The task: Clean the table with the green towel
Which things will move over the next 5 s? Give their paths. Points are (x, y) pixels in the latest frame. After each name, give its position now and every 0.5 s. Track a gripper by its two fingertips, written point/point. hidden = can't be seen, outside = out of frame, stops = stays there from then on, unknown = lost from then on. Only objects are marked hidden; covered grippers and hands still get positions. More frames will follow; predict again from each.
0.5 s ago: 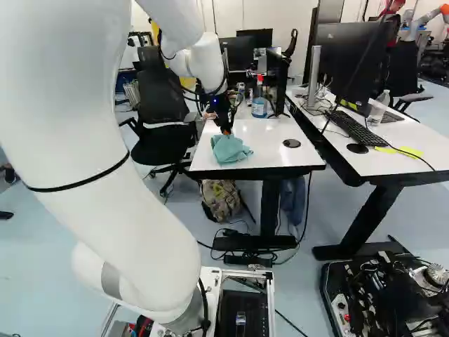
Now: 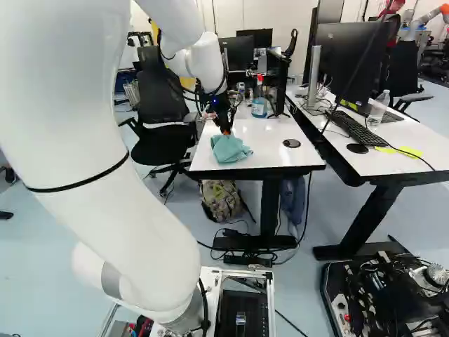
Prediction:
green towel: (229, 149) (238, 141) (247, 133) (258, 131) (270, 130) (277, 143) stops
robot's right gripper: (230, 142)/(231, 142) (238, 133)/(239, 134) (250, 124)/(251, 124) (262, 122)/(263, 122) (274, 121)/(275, 121) (280, 120)/(287, 121) (270, 115)/(297, 119) (268, 112)/(300, 117) (266, 113)/(298, 117) (261, 115)/(291, 119) (252, 119)/(281, 123)

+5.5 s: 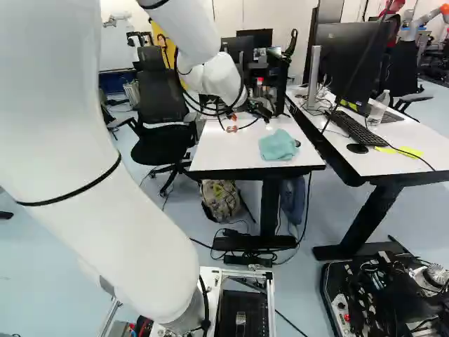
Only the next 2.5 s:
robot's right gripper: (239, 126)/(267, 129) (224, 134)/(252, 136) (211, 142)/(240, 143) (202, 148)/(231, 149) (196, 153)/(226, 153) (194, 154)/(225, 154)

